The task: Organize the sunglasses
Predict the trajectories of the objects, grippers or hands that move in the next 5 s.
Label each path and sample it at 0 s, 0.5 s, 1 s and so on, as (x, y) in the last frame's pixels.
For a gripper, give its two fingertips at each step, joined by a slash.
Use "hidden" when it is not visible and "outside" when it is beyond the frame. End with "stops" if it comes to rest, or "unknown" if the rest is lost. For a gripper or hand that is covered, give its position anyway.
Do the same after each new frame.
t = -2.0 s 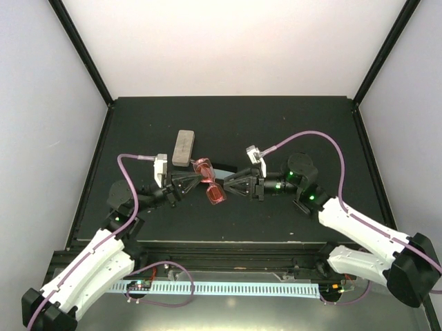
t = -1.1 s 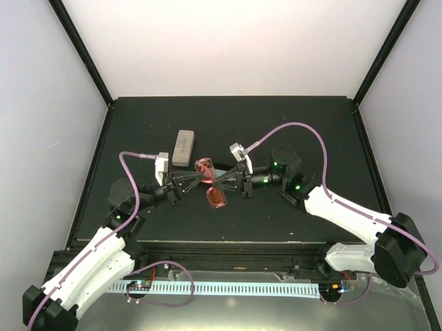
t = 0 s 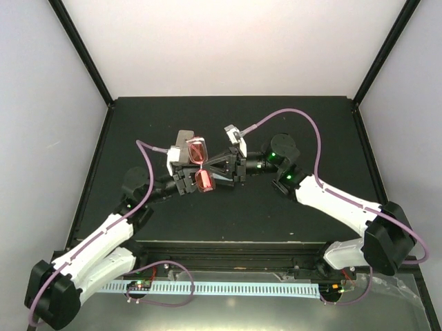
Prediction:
pink sunglasses: (200, 165) (202, 171) (204, 177) (204, 177) (207, 170) (213, 170) (221, 172) (226, 172) (221, 167) (223, 168) (223, 170)
left gripper: (204, 170)/(206, 178) (192, 161)/(195, 167) (184, 153)/(187, 158) (192, 153)/(195, 160) (194, 159)/(196, 168) (199, 163)/(200, 173) (204, 167)/(205, 178) (209, 170)/(209, 181) stops
right gripper: (202, 163)/(202, 167) (203, 170)/(204, 173) (204, 176)/(205, 179) (205, 177)/(206, 179) (208, 169)/(208, 173) (213, 169)/(214, 172) (220, 170)/(221, 174) (224, 170)/(225, 174) (219, 164)/(220, 167) stops

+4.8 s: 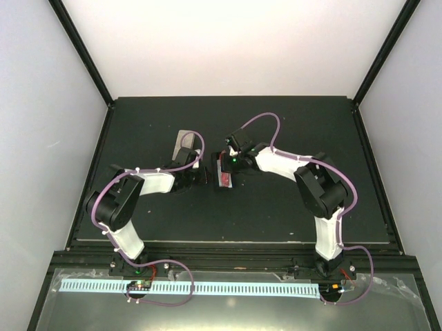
right gripper: (222, 164)/(222, 170) (219, 165)/(220, 171) (218, 167)/(220, 174) (220, 165)/(222, 177) (220, 165)/(222, 179) (219, 166)/(221, 180) (217, 167)/(220, 181) (218, 166)/(221, 180) (216, 164)/(218, 178) (213, 163)/(215, 176) (214, 161)/(216, 175)

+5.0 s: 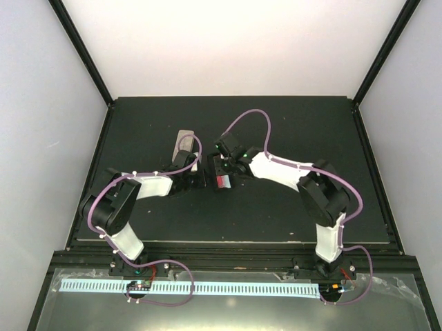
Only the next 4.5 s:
black glasses case: (220, 172) (220, 172) (218, 171) (219, 171) (218, 171) (214, 168) (210, 161) (206, 155) stops
left gripper: (204, 171)/(206, 186) (204, 171)/(206, 186) (205, 171)/(206, 186) (201, 168)/(202, 183) (190, 164)/(189, 179) (179, 166)/(179, 180) (176, 171)/(177, 183) (173, 175)/(174, 186) (152, 175)/(164, 182) (123, 175)/(150, 177)
right gripper: (214, 161)/(216, 174) (230, 163)/(232, 176) (224, 166)/(226, 181) (221, 167)/(223, 182) (219, 169)/(221, 183) (216, 165)/(218, 179) (213, 153)/(213, 169) (209, 141)/(208, 158) (258, 148)/(254, 168) (323, 160)/(316, 184)

